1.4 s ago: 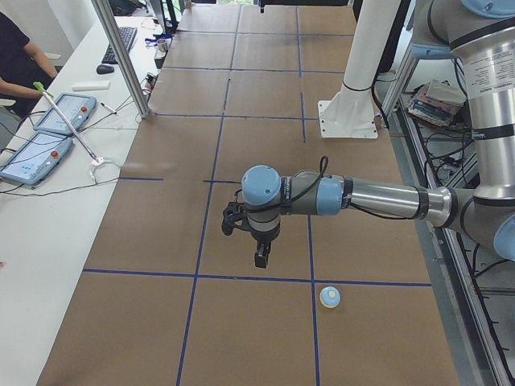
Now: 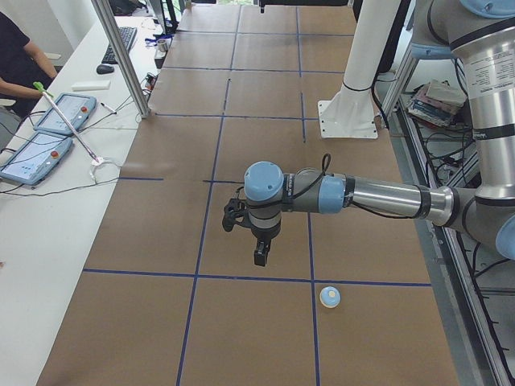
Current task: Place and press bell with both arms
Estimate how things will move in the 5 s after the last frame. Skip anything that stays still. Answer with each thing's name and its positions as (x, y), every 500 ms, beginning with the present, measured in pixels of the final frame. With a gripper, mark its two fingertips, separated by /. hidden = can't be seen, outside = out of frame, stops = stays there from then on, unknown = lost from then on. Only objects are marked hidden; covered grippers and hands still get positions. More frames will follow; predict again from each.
robot's left gripper: (263, 262)/(270, 235) (270, 260)/(276, 233) (278, 253)/(282, 227) (293, 285)/(295, 258) (308, 305)/(307, 279) (319, 304)/(318, 278) (326, 309)/(325, 283) (329, 306)/(328, 288) (319, 269)/(318, 252) (283, 203)/(283, 187) (257, 155)/(256, 142)

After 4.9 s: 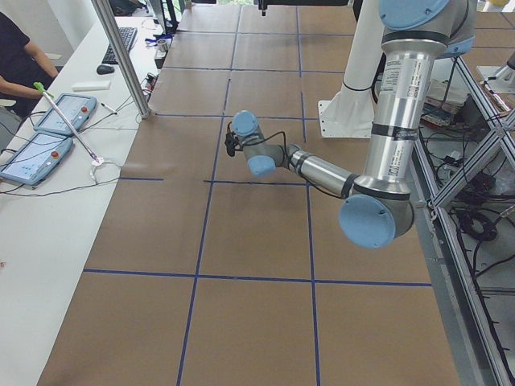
robot's left gripper: (261, 162)/(260, 148) (243, 135)/(242, 123) (233, 121)/(232, 111) (233, 118)/(231, 108) (234, 118)/(232, 110) (235, 119)/(233, 110) (235, 115)/(232, 102) (236, 105)/(234, 91) (240, 117)/(238, 99) (240, 143)/(240, 123) (235, 178)/(240, 158)
robot's right gripper: (263, 17)/(260, 12) (263, 19)/(260, 13) (264, 19)/(260, 14) (263, 20)/(260, 14) (263, 20)/(259, 14) (263, 20)/(259, 14) (262, 20)/(259, 15) (249, 28)/(246, 23) (236, 58)/(237, 52) (230, 86)/(234, 79) (227, 101)/(231, 93)

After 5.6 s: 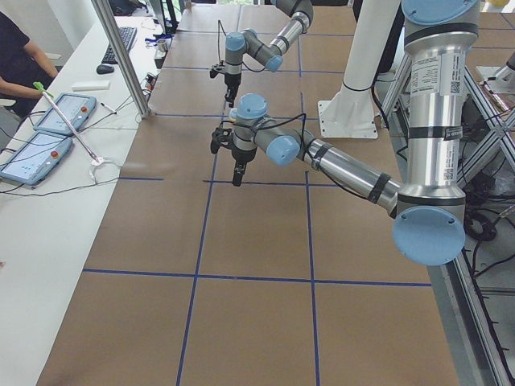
robot's left gripper: (236, 185)/(242, 166) (237, 186)/(242, 167) (238, 187)/(243, 167) (238, 187)/(243, 167) (239, 187)/(244, 168) (239, 187)/(244, 167) (239, 188)/(244, 168) (240, 190)/(246, 171) (239, 214)/(249, 194) (237, 258)/(249, 232) (253, 266)/(260, 238)
robot's right gripper: (231, 108)/(231, 108) (233, 110)/(233, 110) (235, 110)/(235, 110) (235, 110)/(235, 110) (236, 111)/(236, 111) (236, 108)/(236, 108) (241, 77)/(241, 76) (247, 49)/(248, 46) (252, 16)/(251, 10) (259, 3)/outside (262, 3)/outside

